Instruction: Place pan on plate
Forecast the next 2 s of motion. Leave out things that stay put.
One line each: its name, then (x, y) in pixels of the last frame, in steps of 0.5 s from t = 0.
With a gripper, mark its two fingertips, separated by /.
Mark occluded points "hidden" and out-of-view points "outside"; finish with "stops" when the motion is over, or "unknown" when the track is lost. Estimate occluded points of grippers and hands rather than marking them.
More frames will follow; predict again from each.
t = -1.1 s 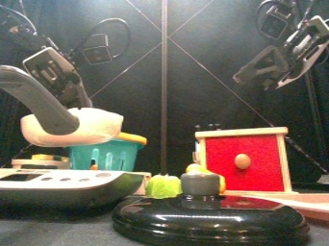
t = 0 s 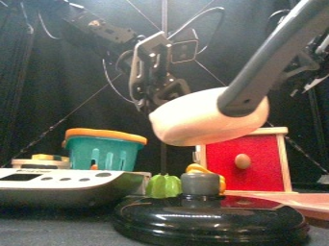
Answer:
white pan with grey handle: (224, 106) (281, 119) (315, 137) (318, 154) (316, 176)
left gripper: (183, 108)/(190, 104) (242, 121)/(249, 116) (285, 138)/(293, 132) (292, 152)/(301, 147) (293, 164)/(311, 158)
right gripper: (262, 88)/(269, 92) (293, 99)/(299, 102) (301, 104)/(307, 107) (300, 106)/(306, 109) (299, 109)/(306, 111)

